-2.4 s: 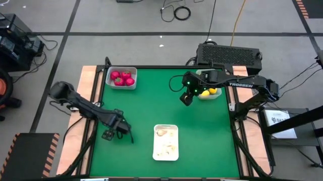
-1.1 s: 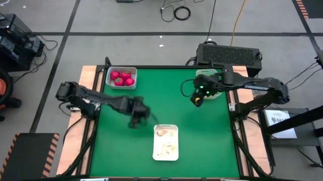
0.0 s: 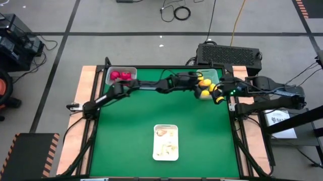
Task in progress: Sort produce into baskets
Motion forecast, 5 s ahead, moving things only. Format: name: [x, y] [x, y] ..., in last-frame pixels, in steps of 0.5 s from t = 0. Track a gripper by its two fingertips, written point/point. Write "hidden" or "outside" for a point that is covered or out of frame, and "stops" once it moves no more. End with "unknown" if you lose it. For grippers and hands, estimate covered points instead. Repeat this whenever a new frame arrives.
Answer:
robot's left gripper: [204, 82]/[207, 87] [206, 81]/[209, 86] [205, 80]/[210, 88] [185, 81]/[190, 90] [153, 76]/[157, 87] [133, 81]/[138, 92] [122, 85]/[127, 94] [119, 89]/[123, 97] [120, 91]/[123, 97] [124, 94]/[127, 100] [124, 93]/[127, 99]
robot's right gripper: [210, 93]/[217, 88] [210, 93]/[217, 88] [210, 94]/[217, 89] [213, 93]/[219, 88] [208, 95]/[212, 89] [191, 97]/[194, 91] [185, 91]/[188, 86] [195, 84]/[196, 82] [200, 85]/[200, 85] [200, 90]/[200, 90] [208, 87]/[208, 87]

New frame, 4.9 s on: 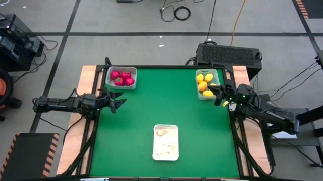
robot's right gripper: [208, 87]/[208, 87] [206, 90]/[206, 90] [204, 93]/[204, 93] [204, 92]/[204, 92] [202, 97]/[202, 97] stops

